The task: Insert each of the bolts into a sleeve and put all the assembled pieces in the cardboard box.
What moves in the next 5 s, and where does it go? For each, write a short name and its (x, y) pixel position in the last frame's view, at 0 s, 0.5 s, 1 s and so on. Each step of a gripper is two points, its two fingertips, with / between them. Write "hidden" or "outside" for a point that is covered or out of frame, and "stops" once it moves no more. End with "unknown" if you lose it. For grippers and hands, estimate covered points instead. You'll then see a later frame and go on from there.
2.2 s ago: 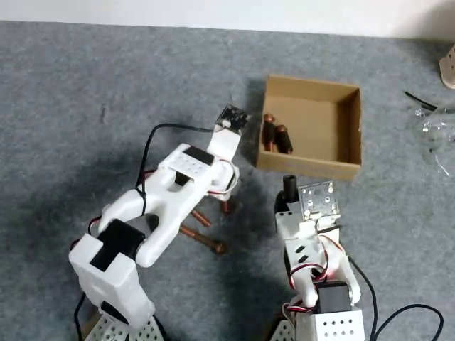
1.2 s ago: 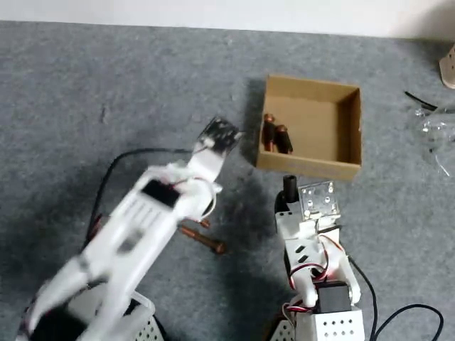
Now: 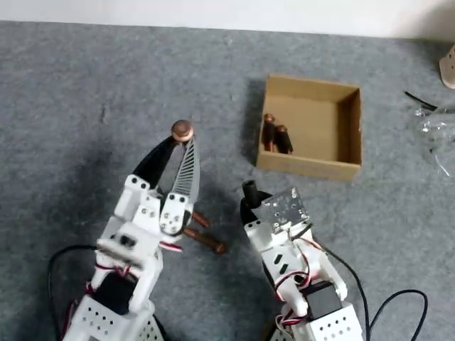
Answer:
copper bolt: (183, 135) (197, 144) (216, 155) (208, 152) (208, 155) (211, 160) (214, 165) (215, 167) (217, 169) (218, 170) (219, 172)
black sleeve: (251, 194) (241, 186) (231, 185) (227, 183) (224, 185) (224, 187) (224, 187) (225, 187) (227, 186) stops
left gripper: (175, 138)/(193, 137) (186, 144)/(204, 143) (208, 151)/(222, 153) (198, 149)/(212, 150) (199, 153)/(212, 153) (203, 158)/(216, 158) (205, 163)/(219, 162) (207, 164)/(221, 164) (209, 165)/(223, 166) stops
right gripper: (244, 200)/(259, 191) (233, 192)/(247, 181) (220, 193)/(235, 176) (219, 191)/(233, 177) (216, 193)/(231, 179) (215, 196)/(229, 180) (216, 196)/(229, 180) (217, 195)/(230, 180) (218, 194)/(231, 179) stops

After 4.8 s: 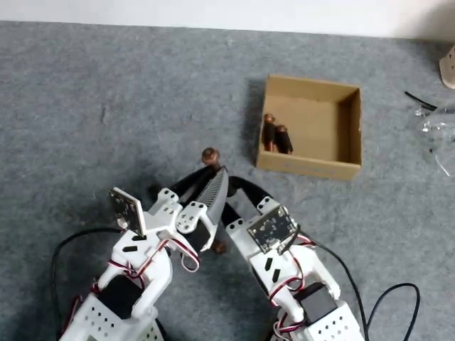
copper bolt: (218, 170) (220, 175) (235, 183) (250, 177) (262, 176) (274, 175) (282, 131) (286, 122) hidden hidden (309, 141)
black sleeve: (228, 185) (230, 186) (234, 189) (249, 179) (261, 178) (274, 178) (280, 142) hidden hidden hidden (309, 142)
left gripper: (210, 166)/(225, 167) (213, 171)/(227, 171) (223, 175)/(259, 192) (149, 146)/(159, 143) (145, 149)/(152, 148) (141, 151)/(146, 153) (140, 152)/(144, 154) (140, 152)/(144, 154) (136, 152)/(140, 154) (126, 152)/(131, 154) (102, 156)/(107, 158)
right gripper: (219, 193)/(232, 178) (221, 193)/(235, 178) (226, 187)/(241, 175) (240, 180)/(255, 170) (253, 181)/(267, 172) (265, 182)/(280, 174) (275, 139)/(290, 135) (285, 132)/(304, 130) (276, 154)/(300, 149) (235, 186)/(256, 177) (200, 212)/(220, 199)

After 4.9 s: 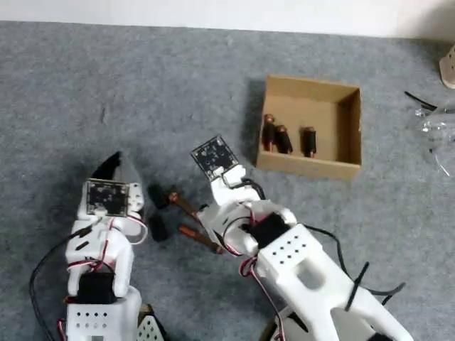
left gripper: (118, 151)/(123, 153) (39, 173)/(45, 178) (10, 190)/(16, 193) (13, 191)/(19, 193) (15, 192)/(21, 193) (16, 193)/(21, 193) (16, 193)/(21, 193) (17, 192)/(23, 192) (19, 191)/(25, 191) stops
right gripper: (201, 212)/(221, 198) (198, 215)/(215, 200) (197, 217)/(215, 201) (206, 212)/(224, 197) (215, 208)/(234, 193) (217, 207)/(236, 193) (218, 208)/(237, 194) (198, 207)/(219, 193) (165, 204)/(189, 190) (132, 200)/(159, 186) (145, 198)/(168, 184)

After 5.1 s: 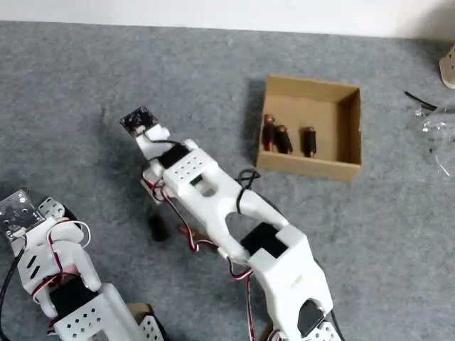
right gripper: (148, 198)/(170, 183) (152, 197)/(172, 184) (161, 196)/(174, 186) (174, 190)/(185, 181) (200, 160)/(221, 149) (167, 185)/(191, 172) (151, 199)/(171, 185) (144, 186)/(164, 175) (146, 195)/(164, 183) (136, 209)/(152, 196) (140, 208)/(154, 197)

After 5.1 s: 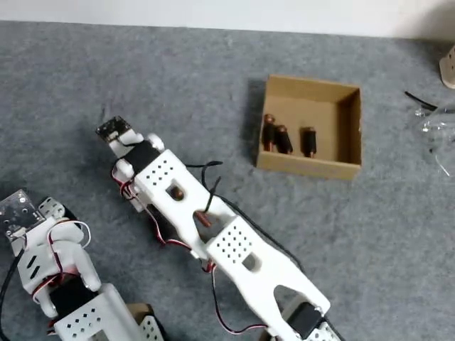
left gripper: (21, 190)/(27, 190) (21, 190)/(27, 190) (21, 190)/(27, 190) (22, 189)/(28, 189) (28, 186)/(33, 186) (43, 178)/(48, 179) (103, 171)/(108, 172) (134, 180)/(150, 183) (157, 194)/(187, 199) (181, 207)/(224, 215) (180, 203)/(212, 206)
right gripper: (141, 207)/(155, 196) (146, 204)/(159, 193) (177, 155)/(191, 146) (195, 152)/(210, 144) (245, 176)/(261, 169) (272, 205)/(289, 200) (269, 202)/(287, 195) stops

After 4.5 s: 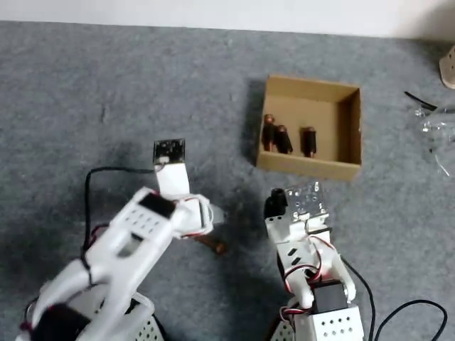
copper bolt: hidden hidden (190, 205) (186, 205) (171, 199) (162, 187) (159, 167) (169, 153) (193, 163) (205, 167) (207, 166)
black sleeve: (278, 201) (278, 201) (278, 201) (278, 201) (278, 201) (267, 198) (242, 193) (223, 190) stops
left gripper: (181, 207)/(224, 215) (180, 203)/(212, 206) (179, 198)/(200, 198) (177, 196)/(191, 194) (163, 190)/(176, 186) (152, 179)/(165, 174) (148, 160)/(161, 154) (157, 146)/(171, 140) (181, 154)/(197, 149) (192, 156)/(209, 153) (193, 154)/(211, 152)
right gripper: (268, 202)/(286, 195) (268, 202)/(286, 195) (268, 202)/(286, 195) (268, 202)/(286, 195) (268, 202)/(286, 195) (257, 200)/(274, 191) (233, 195)/(250, 185) (213, 191)/(230, 180) stops

